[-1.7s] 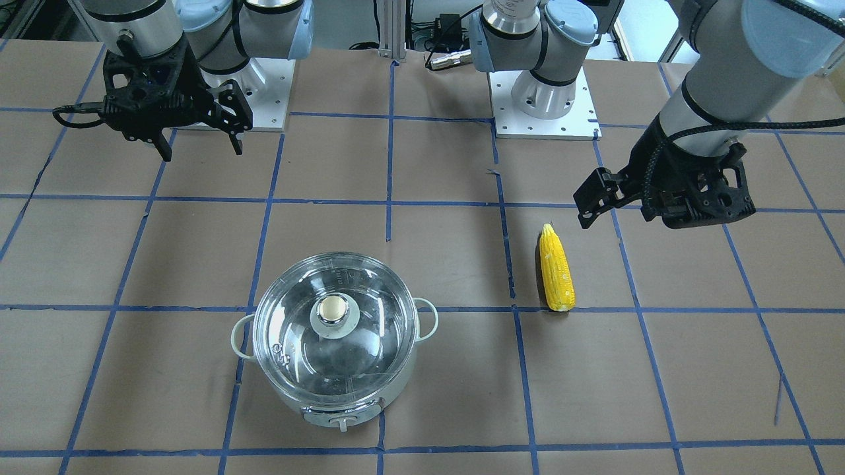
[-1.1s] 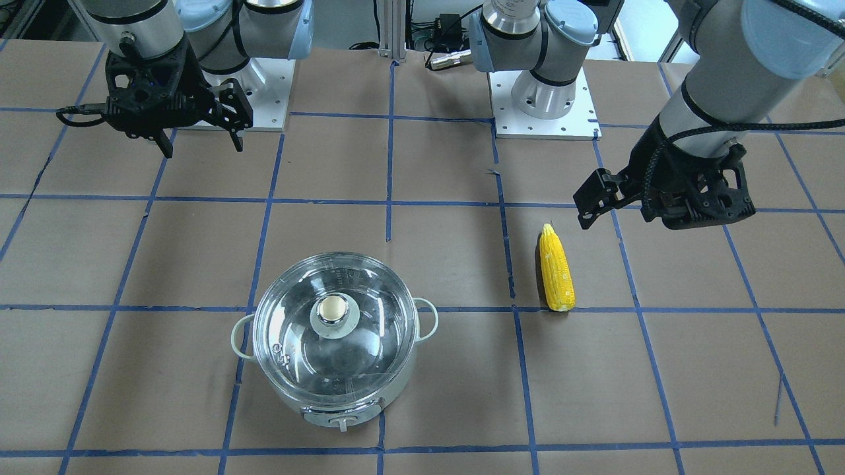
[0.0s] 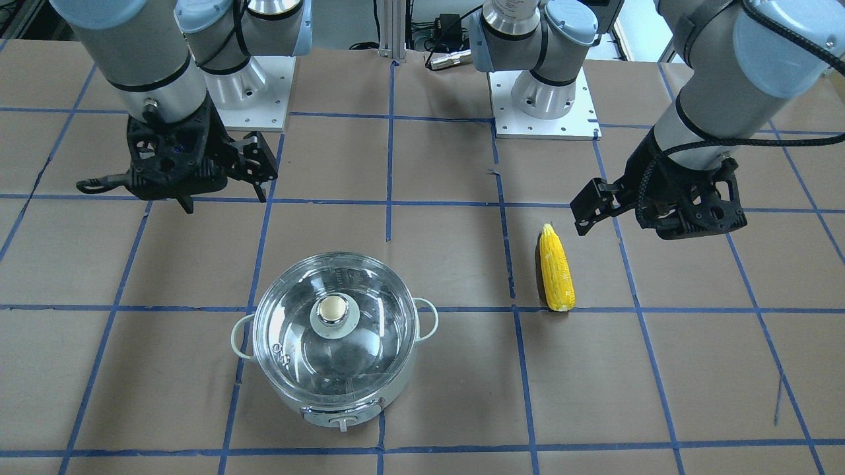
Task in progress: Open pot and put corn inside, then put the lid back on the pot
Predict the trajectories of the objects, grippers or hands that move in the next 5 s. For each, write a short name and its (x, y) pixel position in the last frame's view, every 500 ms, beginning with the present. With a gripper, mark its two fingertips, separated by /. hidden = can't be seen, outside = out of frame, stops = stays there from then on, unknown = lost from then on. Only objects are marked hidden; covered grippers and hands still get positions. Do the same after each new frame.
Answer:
glass pot lid: (334, 326) (334, 326) (334, 326) (334, 326) (334, 326) (334, 326) (333, 328) (323, 327) (289, 314) (241, 281) (195, 238)
robot's left gripper: (637, 223)/(582, 230) (637, 223)/(581, 230) (638, 223)/(582, 230) (638, 223)/(582, 229) (637, 223)/(581, 229) (636, 223)/(580, 230) (634, 223)/(579, 230) (635, 224)/(579, 230) (633, 223)/(577, 230) (603, 250)/(552, 257) (575, 282)/(530, 286)
robot's right gripper: (266, 201)/(200, 210) (320, 255)/(256, 266) (347, 295)/(285, 307) (361, 309)/(301, 321) (365, 308)/(305, 320) (361, 310)/(310, 320) (353, 316)/(321, 323) (348, 316)/(315, 323) (313, 298)/(276, 306) (270, 271)/(231, 278) (220, 219)/(179, 228)

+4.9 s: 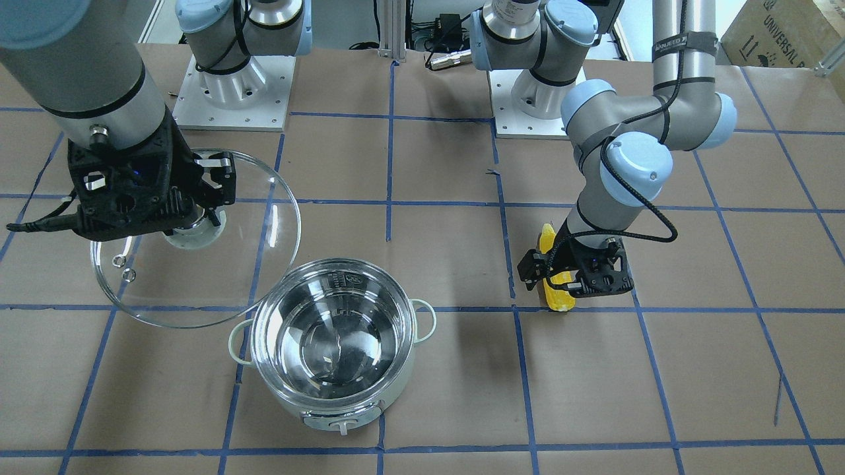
yellow corn cob: (556, 269) (556, 269) (556, 269) (556, 269) (555, 268) (555, 267) (554, 268) (553, 269) (528, 250) (501, 229) (432, 254)
robot's left gripper: (577, 278)/(531, 283) (566, 289)/(522, 289) (569, 288)/(525, 288) (571, 286)/(526, 282) (582, 285)/(538, 278) (583, 285)/(540, 279) (573, 286)/(542, 283) (563, 288)/(549, 288) (579, 264)/(565, 265) (528, 251)/(513, 254) (458, 276)/(443, 281)
robot's right gripper: (223, 223)/(182, 231) (238, 197)/(199, 206) (216, 206)/(176, 213) stops

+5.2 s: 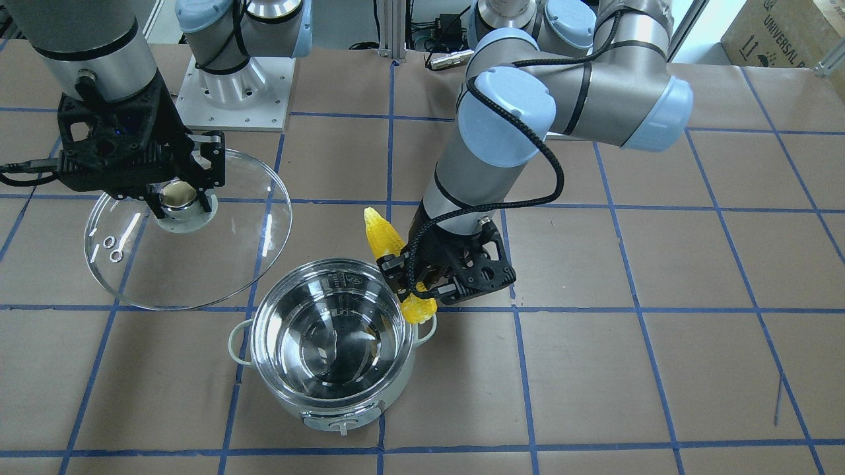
glass pot lid: (188, 230) (188, 228) (189, 227) (205, 240) (226, 258) (247, 276) (285, 304) (304, 312) (324, 319) (329, 327) (330, 331)
yellow corn cob: (400, 267) (383, 292) (365, 317) (355, 330) (349, 339) (342, 348) stops
robot's left gripper: (425, 290)/(409, 295) (385, 309)/(370, 314) (380, 313)/(355, 321) (403, 309)/(349, 322) (453, 306)/(397, 308) (518, 281)/(462, 278) (575, 242)/(520, 240) (620, 238)/(565, 236) (626, 217)/(571, 216) (622, 210)/(570, 218) (624, 210)/(571, 219)
robot's right gripper: (213, 209)/(172, 215) (213, 208)/(172, 214) (213, 206)/(172, 212) (214, 206)/(173, 212) (231, 223)/(191, 228) (286, 268)/(248, 273) (316, 291)/(280, 297) (334, 297)/(300, 303) (347, 306)/(314, 314) (351, 319)/(318, 326) (351, 322)/(319, 330)

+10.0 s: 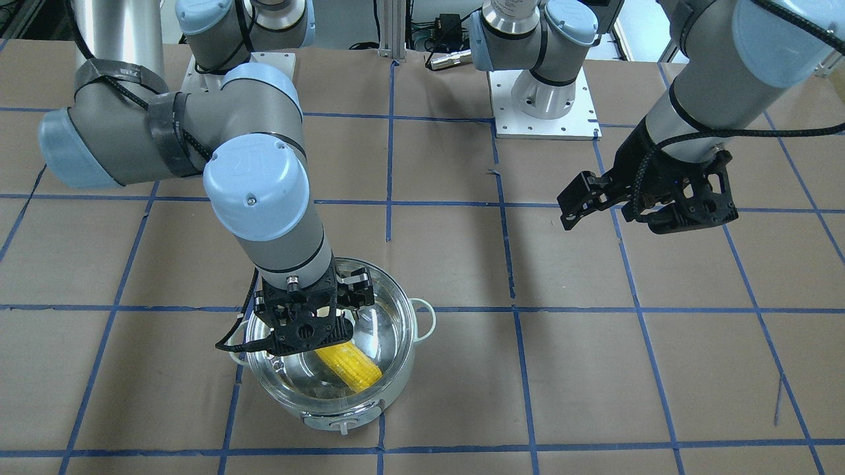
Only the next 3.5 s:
robot's right gripper: (356, 314)/(308, 325) (345, 309)/(289, 320) (305, 310)/(241, 322) (248, 263)/(177, 278) (245, 184)/(176, 197) (244, 147)/(177, 158) stops

